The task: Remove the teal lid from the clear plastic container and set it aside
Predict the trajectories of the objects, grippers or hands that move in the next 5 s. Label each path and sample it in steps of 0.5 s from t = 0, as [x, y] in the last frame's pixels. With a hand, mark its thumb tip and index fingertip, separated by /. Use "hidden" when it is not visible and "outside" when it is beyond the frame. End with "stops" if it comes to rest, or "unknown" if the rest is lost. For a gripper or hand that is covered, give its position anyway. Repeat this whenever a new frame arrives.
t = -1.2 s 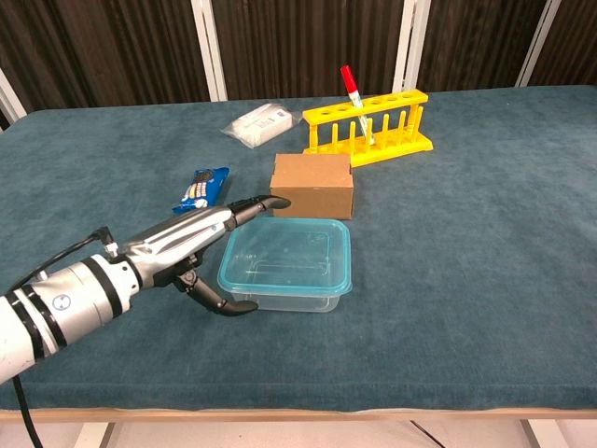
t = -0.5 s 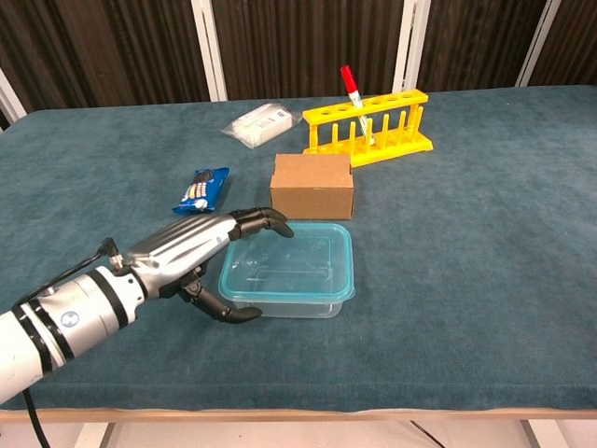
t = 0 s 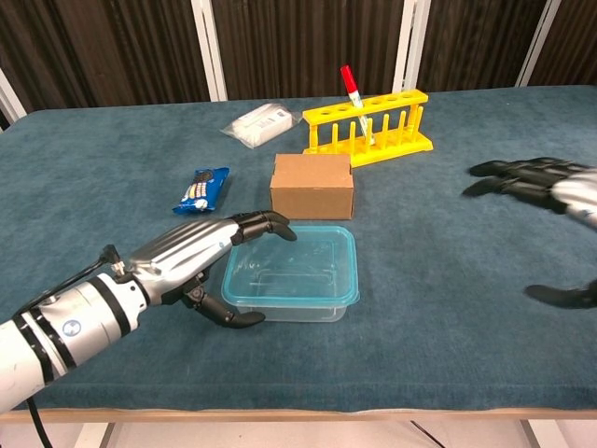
teal plastic lid: [291, 264] [291, 264] [288, 263] [288, 263] [287, 262] [286, 262] [284, 261] [279, 259] [274, 258] [272, 259] [271, 261]
clear plastic container: [290, 277] [290, 277] [287, 276] [287, 276] [286, 275] [286, 275] [284, 274] [280, 273] [276, 273] [272, 274] [270, 276]
left robot hand: [262, 317]/[295, 238] [262, 317]/[294, 239] [260, 317]/[291, 239] [261, 316]/[292, 239] [260, 316]/[291, 239] [258, 316]/[289, 239] [255, 316]/[286, 239] [250, 316]/[281, 238] [245, 316]/[277, 238] [243, 316]/[276, 238] [239, 317]/[274, 239]
right robot hand: [527, 290]/[465, 193] [358, 315]/[349, 287] [349, 308]/[342, 282] [344, 305]/[338, 281] [335, 306]/[330, 282] [335, 300]/[331, 275] [332, 289]/[329, 262] [324, 277]/[317, 247] [317, 276]/[305, 243] [313, 281]/[298, 250] [303, 289]/[296, 270]

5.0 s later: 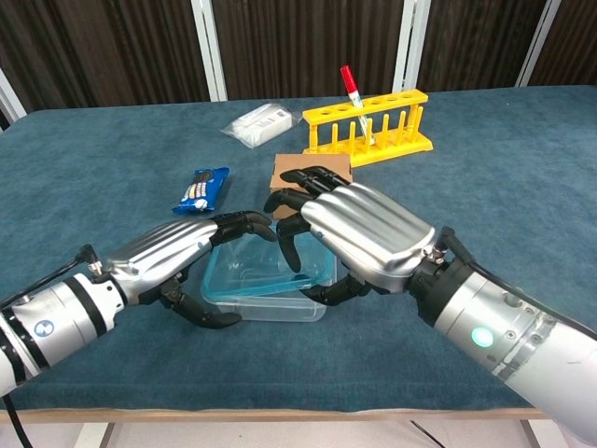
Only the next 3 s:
teal plastic lid: [271, 261] [277, 250] [301, 213] [390, 154] [440, 208] [442, 260] [437, 273]
clear plastic container: [270, 276] [269, 272] [245, 276] [219, 287] stops
left robot hand: [239, 317]/[274, 239] [234, 281]/[261, 201] [182, 242]/[204, 136] [90, 211]/[107, 109] [52, 221]/[69, 118] [32, 234]/[54, 131] outside
right robot hand: [303, 289]/[296, 270] [298, 274]/[295, 255] [320, 217]/[324, 202] [412, 153]/[418, 139] [456, 223]/[420, 148] [474, 312]/[400, 208] [550, 302]/[470, 199]

